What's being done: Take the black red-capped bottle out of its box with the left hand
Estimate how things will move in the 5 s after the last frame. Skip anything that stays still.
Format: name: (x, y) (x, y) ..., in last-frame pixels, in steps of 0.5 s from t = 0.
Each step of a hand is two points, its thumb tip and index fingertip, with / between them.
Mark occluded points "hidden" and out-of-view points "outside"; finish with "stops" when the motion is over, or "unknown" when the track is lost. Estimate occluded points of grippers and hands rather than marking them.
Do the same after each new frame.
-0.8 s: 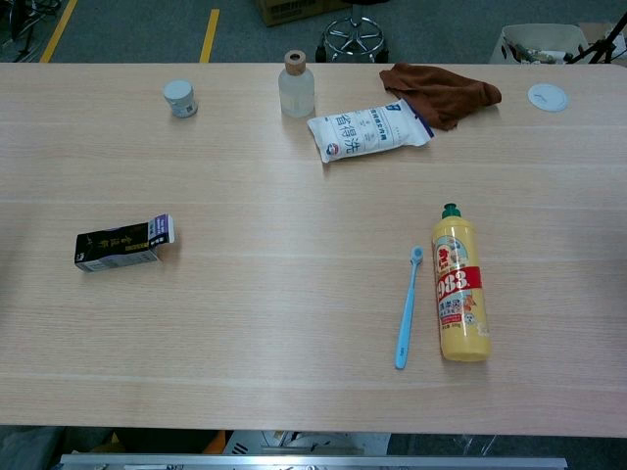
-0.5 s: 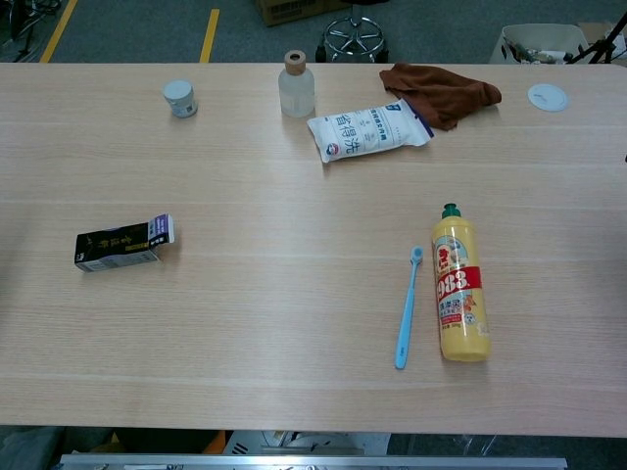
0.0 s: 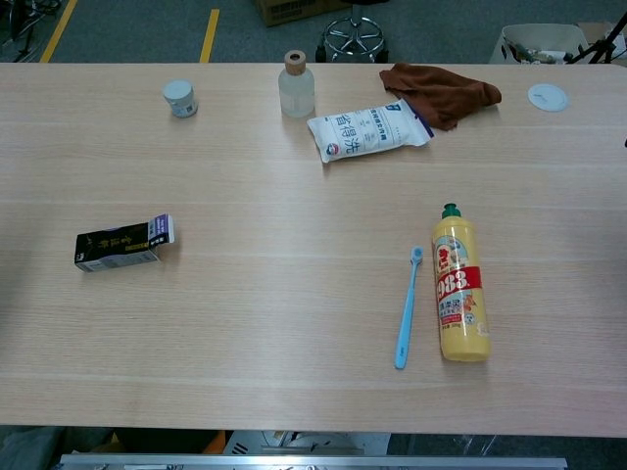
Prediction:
left robot hand: outside (3, 250)/(8, 155) (36, 261)/(50, 174) (65, 270)/(87, 191) (81, 268)/(101, 197) (88, 265)/(106, 201) (89, 255)/(105, 195) (88, 252)/(100, 209) (88, 252)/(97, 216) (86, 252)/(94, 217) (81, 247)/(89, 211)

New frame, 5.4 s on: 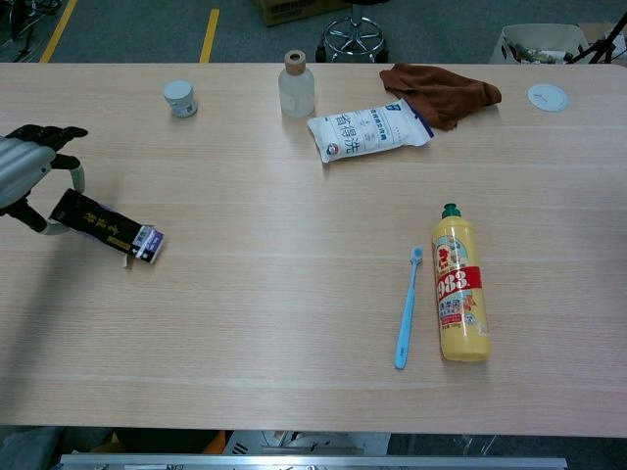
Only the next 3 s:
black and purple carton: (106, 226) (99, 178) (78, 134) (72, 191) (79, 238) (84, 249) (84, 249)
black bottle with red cap: hidden (130, 194) (152, 197) stops
left robot hand: (68, 228)/(79, 191) (60, 178)/(79, 140) (40, 138)/(57, 96) (32, 196)/(40, 155) (40, 241)/(49, 200) (24, 196)/(28, 128) outside

